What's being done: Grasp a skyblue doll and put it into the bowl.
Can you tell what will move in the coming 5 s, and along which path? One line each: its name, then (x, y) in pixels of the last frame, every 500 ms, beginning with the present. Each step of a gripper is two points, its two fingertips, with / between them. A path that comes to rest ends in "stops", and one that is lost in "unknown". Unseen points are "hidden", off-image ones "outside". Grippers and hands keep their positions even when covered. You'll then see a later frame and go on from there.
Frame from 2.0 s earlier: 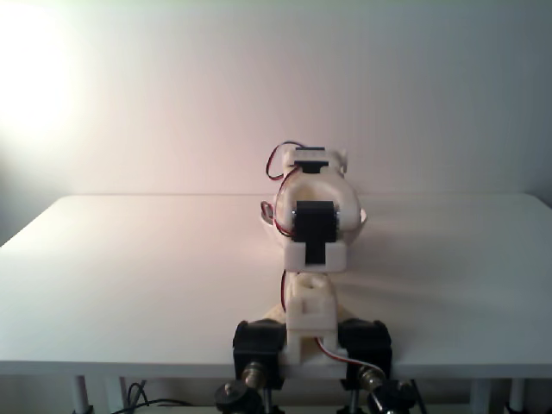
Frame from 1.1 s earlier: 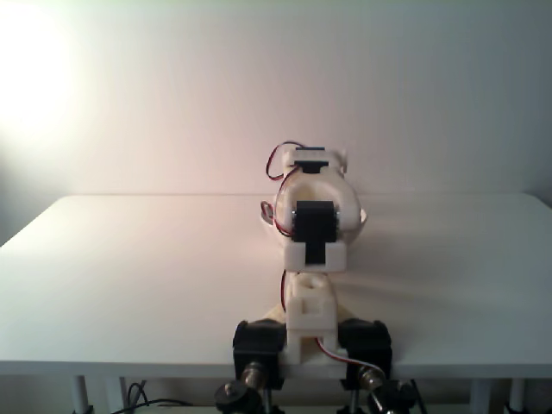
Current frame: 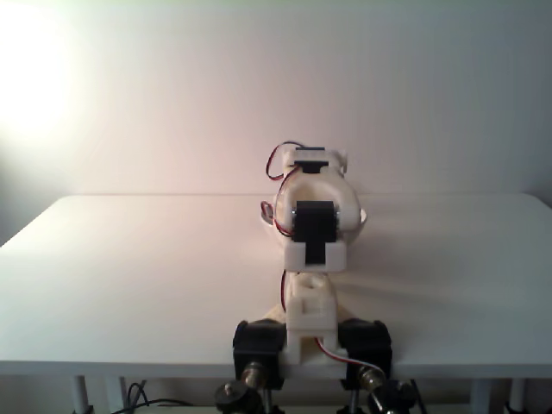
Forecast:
white robot gripper: (309, 264)/(316, 264) (309, 264)/(316, 264) (308, 261)/(316, 261) (306, 217)/(319, 216) (284, 157)/(325, 159) (241, 99)/(326, 122) (242, 89)/(325, 109) (249, 82)/(322, 97) (264, 94)/(325, 105) (275, 128)/(327, 138) (277, 177)/(327, 185)

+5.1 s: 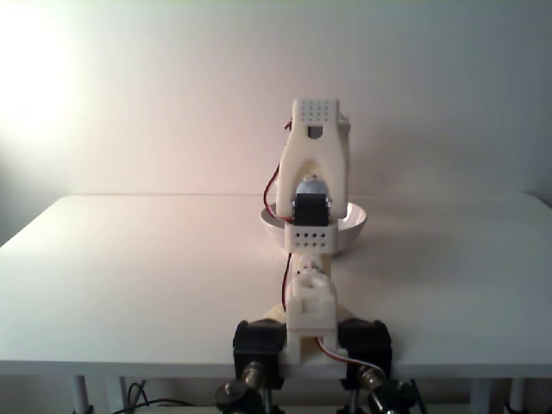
sky-blue plush doll: (313, 195) (313, 195) (315, 195) (323, 173) (322, 133) (316, 94) (313, 81) (314, 116) (313, 167) (312, 181) (310, 195)
white robot gripper: (278, 186)/(327, 194) (279, 199)/(325, 206) (298, 206)/(328, 206) (321, 182)/(334, 181) (320, 138)/(332, 137) (313, 94)/(325, 93) (308, 78)/(321, 77) (309, 116)/(322, 115) (306, 171)/(321, 170) (299, 187)/(320, 188) (292, 204)/(320, 205)

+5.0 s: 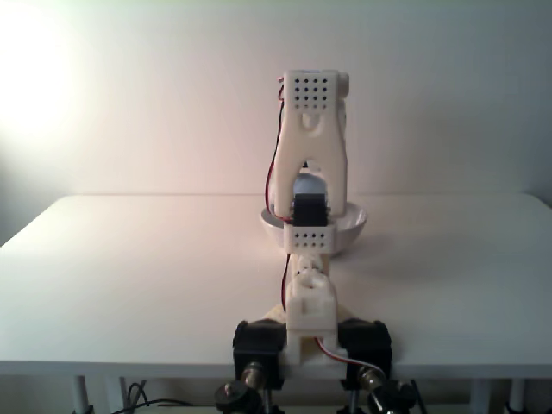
sky-blue plush doll: (310, 195) (308, 213) (307, 224) (307, 224) hidden hidden hidden hidden hidden hidden hidden
white robot gripper: (292, 204)/(320, 205) (295, 200)/(332, 204) (306, 181)/(336, 184) (315, 119)/(329, 118) (307, 126)/(317, 125) (301, 182)/(310, 182) (300, 226)/(309, 226) (300, 232)/(309, 232) stops

